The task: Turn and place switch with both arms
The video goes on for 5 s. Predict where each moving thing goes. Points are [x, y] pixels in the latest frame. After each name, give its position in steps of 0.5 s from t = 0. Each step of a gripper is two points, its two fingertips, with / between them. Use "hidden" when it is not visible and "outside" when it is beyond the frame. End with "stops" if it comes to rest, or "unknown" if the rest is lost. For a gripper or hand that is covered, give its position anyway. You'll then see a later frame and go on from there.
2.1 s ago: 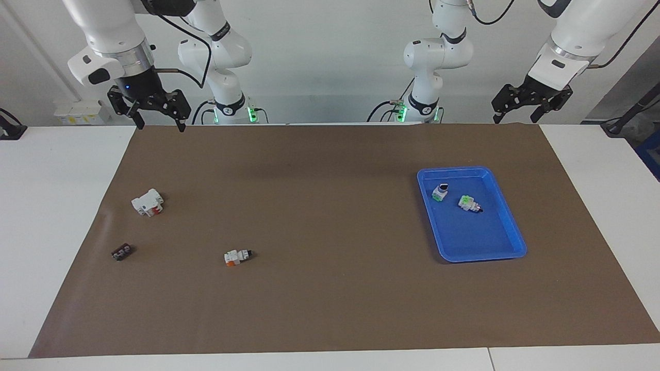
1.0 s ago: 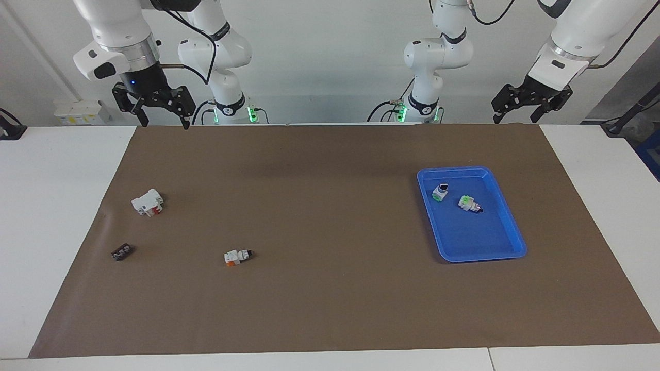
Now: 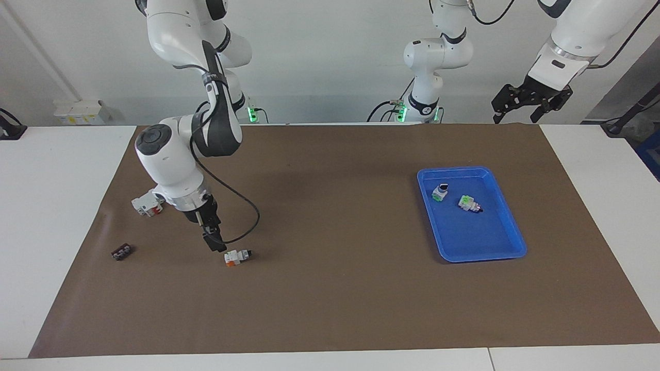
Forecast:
white and orange switch with black knob: [238, 257] [238, 257] [238, 257] [239, 257] [239, 257] [260, 248] [339, 178] [381, 150] [406, 142] stops
robot's left gripper: [498, 121]/[533, 119] [498, 121]/[533, 119] [498, 121]/[533, 119] [498, 121]/[533, 119] [498, 121]/[533, 119] [498, 121]/[533, 119] [498, 120]/[533, 119] [485, 115]/[515, 109] [463, 121]/[472, 100] [464, 131]/[446, 102] [447, 151]/[426, 121]
robot's right gripper: [220, 227]/[225, 251] [228, 242]/[231, 268] [230, 244]/[233, 270] [234, 247]/[236, 272] [238, 255]/[239, 267] [273, 239]/[273, 248] [337, 179]/[339, 188] [380, 148]/[382, 158] [405, 142]/[406, 153] stops

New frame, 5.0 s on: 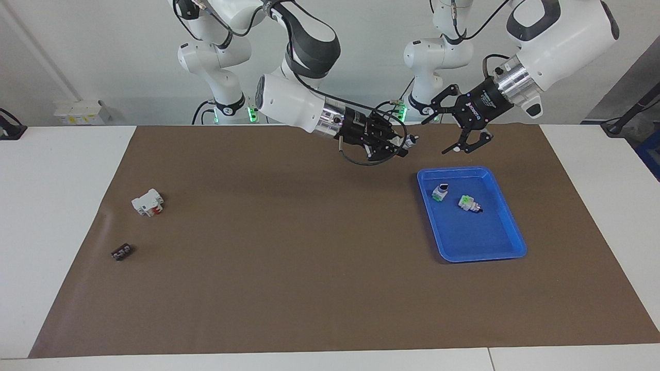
white and orange switch with black knob: [406, 142] [406, 142] [405, 144] [405, 143] [405, 141] [404, 137] [403, 133] [402, 131] [401, 129] stops
robot's left gripper: [445, 152]/[425, 124] [432, 150]/[421, 132] [420, 145]/[411, 131] [417, 142]/[413, 135] [416, 139]/[414, 135] [415, 133]/[414, 130] [412, 129]/[413, 127] [411, 127]/[412, 126] [412, 125]/[414, 125] stops

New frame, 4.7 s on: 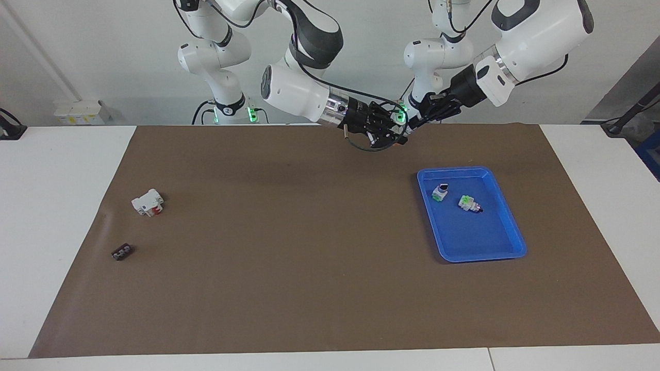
white and orange switch with black knob: [400, 128] [394, 128] [398, 129] [419, 141] [447, 172] [456, 202] [459, 208] stops
robot's left gripper: [412, 124]/[415, 125] [407, 118]/[409, 119] [410, 118]/[412, 119] [429, 131]/[432, 131] [455, 161]/[458, 161] [460, 192]/[463, 193] [462, 200]/[465, 200] [451, 197]/[474, 200] [461, 176]/[494, 178] [489, 136]/[525, 137] [491, 128]/[528, 129]
robot's right gripper: [404, 132]/[406, 141] [398, 127]/[403, 149] [380, 126]/[385, 146] [317, 142]/[330, 156] [261, 165]/[286, 174] [193, 144]/[225, 151] [136, 124]/[172, 127] [137, 133]/[173, 138] [135, 130]/[172, 135] [131, 131]/[168, 136] [129, 133]/[166, 137]

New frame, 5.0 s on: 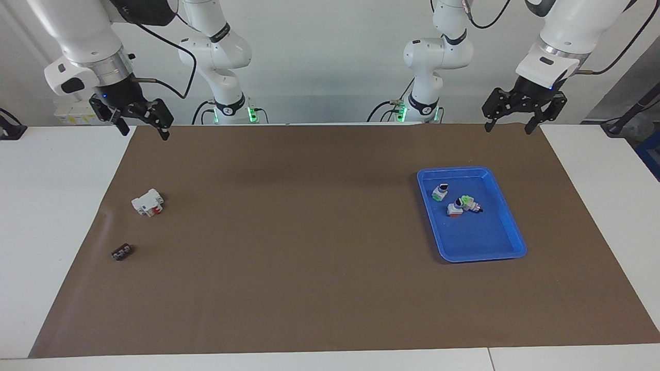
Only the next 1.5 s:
robot's left gripper: [491, 128]/[528, 130] [495, 127]/[530, 128] [504, 128]/[539, 128] [505, 129]/[540, 128]

